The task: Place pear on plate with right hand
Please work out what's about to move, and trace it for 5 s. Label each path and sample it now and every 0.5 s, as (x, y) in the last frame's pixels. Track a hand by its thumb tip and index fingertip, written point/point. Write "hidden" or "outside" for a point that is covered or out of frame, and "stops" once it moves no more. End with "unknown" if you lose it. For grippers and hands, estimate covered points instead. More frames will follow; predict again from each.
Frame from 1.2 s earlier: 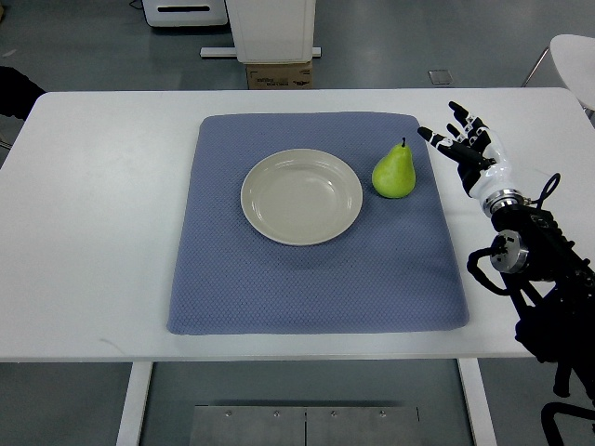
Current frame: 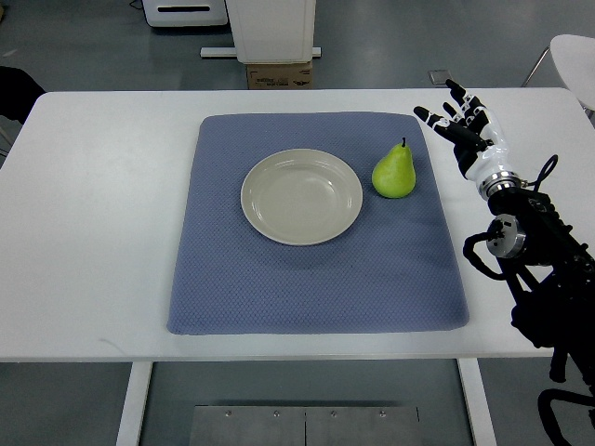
green pear: (394, 174) (394, 174) (394, 174) (394, 174) (394, 174) (388, 173) (387, 169) (387, 165) (379, 112) (348, 97) (304, 126)
black and white robot hand: (416, 110)/(448, 82) (398, 132)/(429, 97) (387, 152)/(416, 110) (376, 164)/(402, 117) (367, 180)/(390, 129) (356, 189)/(377, 137) (359, 182)/(378, 137) (361, 176)/(379, 137) (352, 125)/(371, 83) (322, 114)/(337, 67) (279, 147)/(285, 95)

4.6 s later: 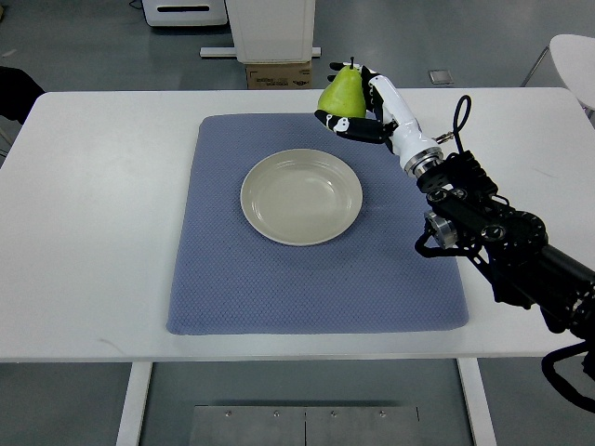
green pear: (342, 96) (296, 133) (292, 172) (299, 187) (301, 193) (302, 192) (301, 196) stops
black and white robot hand: (316, 113)/(330, 65) (271, 155)/(276, 102) (270, 195)/(269, 144) (276, 209)/(277, 160) (279, 213)/(280, 165) (281, 213)/(281, 163) (283, 220)/(282, 161) (280, 223)/(279, 160) (294, 214)/(295, 152) (342, 189)/(350, 131) (402, 150)/(425, 101)

